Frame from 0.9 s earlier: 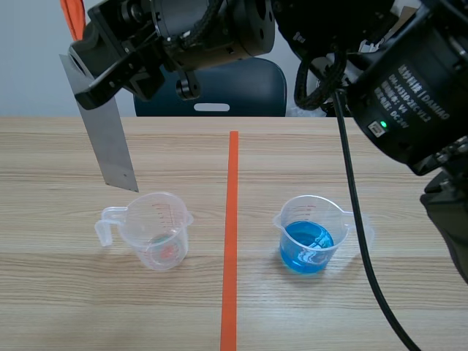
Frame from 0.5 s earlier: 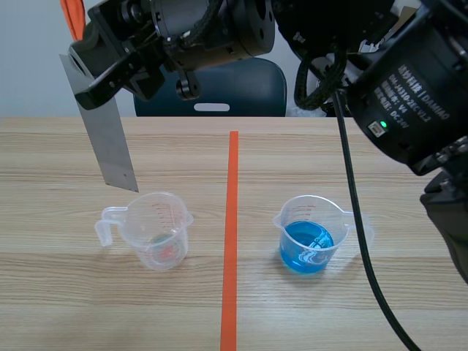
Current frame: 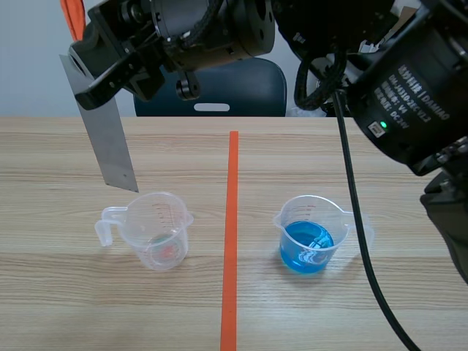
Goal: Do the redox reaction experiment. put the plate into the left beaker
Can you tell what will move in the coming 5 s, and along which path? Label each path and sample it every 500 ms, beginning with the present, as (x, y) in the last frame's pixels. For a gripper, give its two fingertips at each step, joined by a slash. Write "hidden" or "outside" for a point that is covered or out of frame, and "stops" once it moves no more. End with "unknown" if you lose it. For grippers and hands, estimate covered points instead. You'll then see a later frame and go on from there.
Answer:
metal plate with orange ribbon: (102, 122) (115, 130) (137, 164) (158, 186) (158, 204) (148, 209) (150, 210) (156, 211) (164, 212) stops
robot's right gripper: (84, 56)/(86, 55) (100, 69)/(101, 68) (131, 112)/(132, 111) (156, 144)/(157, 143) (155, 160)/(156, 158) (143, 169)/(144, 168) (144, 170)/(145, 169) (133, 186)/(172, 137) stops

